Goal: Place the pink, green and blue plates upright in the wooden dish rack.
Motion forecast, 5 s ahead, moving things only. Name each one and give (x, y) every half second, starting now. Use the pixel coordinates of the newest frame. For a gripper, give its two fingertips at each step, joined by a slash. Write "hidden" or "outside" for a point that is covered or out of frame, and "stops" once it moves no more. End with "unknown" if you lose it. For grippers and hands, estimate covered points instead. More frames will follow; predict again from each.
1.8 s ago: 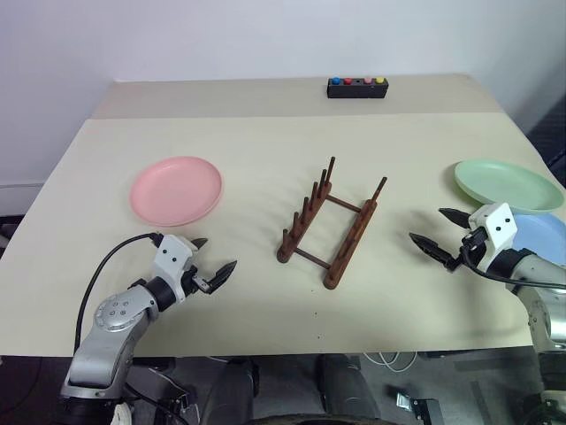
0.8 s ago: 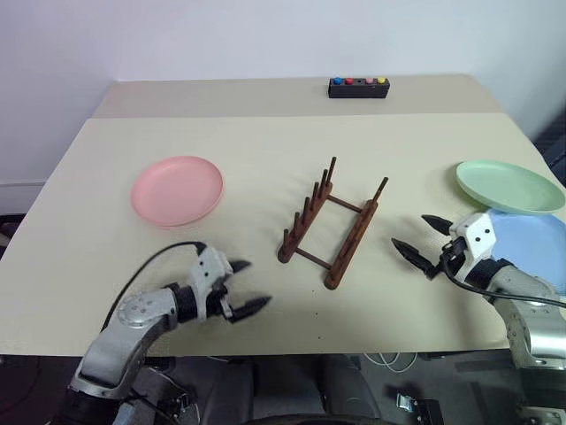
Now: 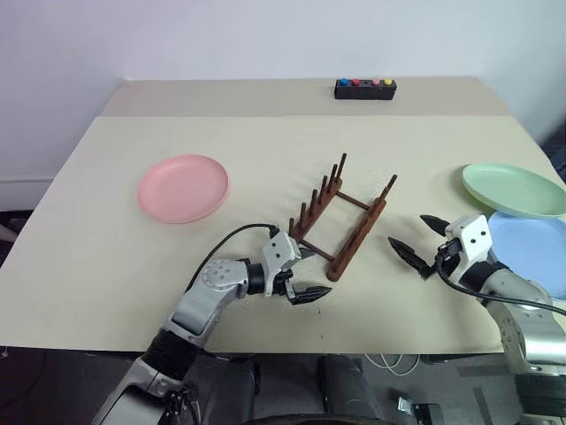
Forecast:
wooden dish rack: (339, 221) (343, 210) (349, 203) (342, 204) (330, 210) (342, 213) (356, 212) (367, 213) stops
left gripper: (317, 252)/(333, 289) (312, 236)/(330, 268) (320, 237)/(333, 257) (312, 242)/(320, 255) (295, 244)/(301, 263) (306, 240)/(315, 275) (313, 236)/(321, 257) (319, 234)/(326, 249) (317, 224)/(323, 252) (315, 235)/(320, 258) (318, 263)/(319, 266)
right gripper: (419, 216)/(387, 237) (421, 228)/(391, 251) (421, 235)/(392, 260) (419, 235)/(391, 260) (416, 233)/(388, 258) (413, 237)/(386, 263) (414, 241)/(387, 267) (418, 248)/(389, 273) (420, 250)/(390, 274) (416, 249)/(397, 266) (411, 249)/(409, 252)

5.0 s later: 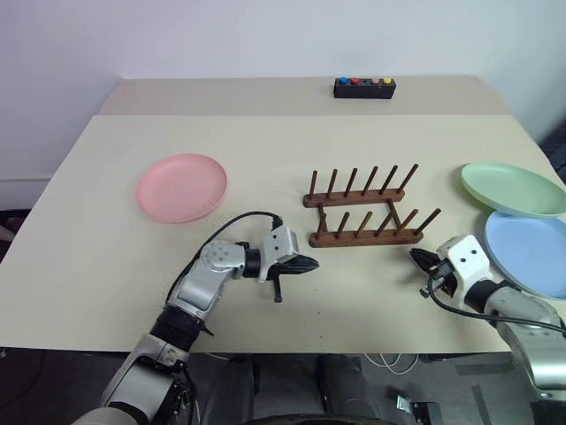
wooden dish rack: (366, 212) (366, 199) (365, 190) stops
pink plate: (180, 189) (180, 189) (180, 189) (180, 189) (180, 189) (180, 189) (180, 189) (181, 185) (183, 181) (183, 176) (185, 110)
left gripper: (318, 263)/(319, 266) (312, 232)/(313, 234) (306, 211)/(307, 214) (301, 210)/(303, 212) (297, 209)/(299, 212) (303, 210)/(304, 213) (304, 216)/(306, 219) (250, 203)/(250, 207) (196, 190)/(195, 195) (147, 174)/(147, 180) (129, 104)/(133, 104)
right gripper: (411, 249)/(409, 252) (406, 231)/(404, 233) (403, 220)/(401, 222) (402, 222)/(401, 225) (403, 228)/(401, 231) (405, 229)/(403, 232) (406, 230)/(404, 233) (389, 225)/(381, 240) (372, 221)/(357, 247) (359, 215)/(338, 251) (348, 159)/(323, 205)

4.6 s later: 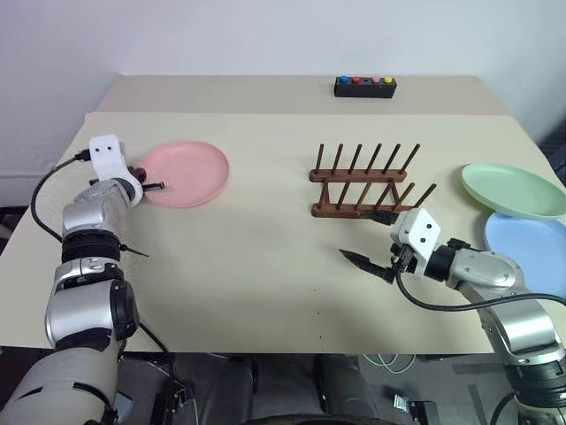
pink plate: (182, 174) (186, 94) (284, 71) (317, 68) (349, 65) (388, 80) (418, 115) (421, 125) (423, 122) (424, 120) (430, 124)
left gripper: (142, 169)/(143, 174) (126, 88)/(131, 86) (213, 50)/(220, 49) (179, 49)/(202, 41) (146, 49)/(184, 34) (176, 101)/(217, 100) (262, 197)/(288, 226) (274, 215)/(298, 246) (278, 216)/(301, 247) stops
right gripper: (359, 212)/(338, 249) (345, 146)/(319, 194) (298, 121)/(284, 171) (311, 123)/(302, 156) (323, 124)/(319, 140) (363, 125)/(356, 132) (420, 126)/(405, 132) (435, 125)/(419, 129) (442, 120)/(426, 123) (446, 115)/(430, 116) (454, 113)/(440, 112)

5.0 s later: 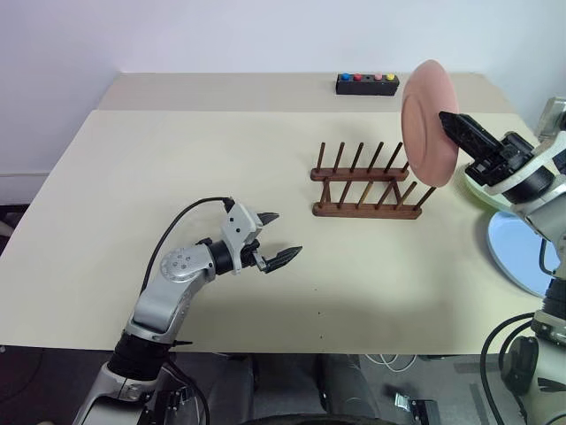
pink plate: (430, 124) (432, 129) (431, 138) (429, 146) (428, 153) stops
green plate: (514, 189) (514, 189) (514, 189) (514, 189) (514, 189) (514, 189) (531, 161) (552, 127) (564, 13) (394, 51) (385, 99)
left gripper: (279, 215)/(302, 246) (280, 213)/(303, 245) (282, 212)/(305, 245) (284, 210)/(307, 244) (290, 205)/(312, 241) (289, 208)/(310, 242) (289, 208)/(310, 242) (289, 207)/(310, 242) (288, 205)/(311, 241) (283, 203)/(305, 236) (279, 196)/(303, 230)
right gripper: (454, 113)/(440, 112) (456, 115)/(446, 113) outside outside (544, 151)/(510, 159) (484, 188)/(470, 196) (493, 177)/(484, 183) (518, 153)/(511, 159) (563, 41)/(557, 42) (416, 69)/(390, 81) (404, 96)/(388, 95)

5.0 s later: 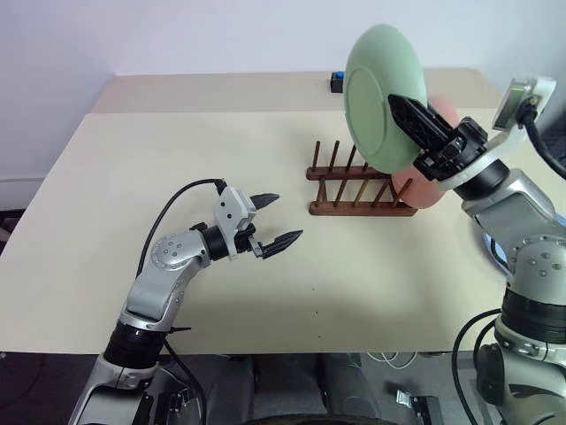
green plate: (385, 99) (388, 120) (389, 127) (384, 144) (384, 151) stops
blue plate: (541, 251) (541, 251) (541, 251) (541, 251) (541, 251) (541, 251) (541, 251) (547, 250) (550, 246) (553, 242) (530, 175)
left gripper: (279, 196)/(303, 230) (280, 196)/(303, 231) (280, 196)/(303, 231) (281, 197)/(304, 232) (283, 199)/(305, 233) (285, 201)/(307, 236) (292, 210)/(312, 247) stops
right gripper: (404, 96)/(388, 95) (402, 108)/(388, 106) (402, 112)/(389, 110) (403, 112)/(383, 108) (461, 113)/(426, 124) (557, 116)/(503, 153) (534, 208)/(501, 225) (510, 251)/(498, 255) (510, 246)/(501, 250) (511, 242)/(504, 245) (507, 184)/(500, 188)

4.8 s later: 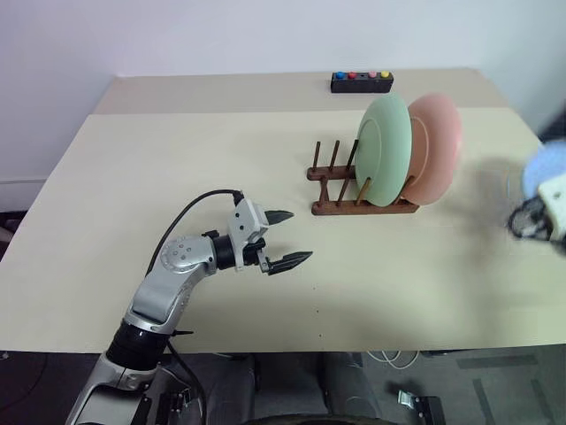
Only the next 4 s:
blue plate: (564, 190) (479, 153) (393, 115) (341, 114) (342, 135) (343, 147) (343, 151) stops
left gripper: (294, 214)/(313, 252) (289, 213)/(309, 250) (284, 211)/(304, 247) (281, 210)/(302, 245) (281, 210)/(302, 245) (281, 210)/(302, 245) (282, 210)/(302, 245) (271, 211)/(292, 245) (225, 215)/(249, 243)
right gripper: (533, 199)/(528, 204) (467, 160)/(458, 164) (401, 121)/(389, 124) (358, 113)/(345, 115) (357, 126)/(343, 126) (357, 125)/(340, 126) (376, 120)/(356, 125) (442, 128)/(413, 152) (516, 206)/(484, 227)

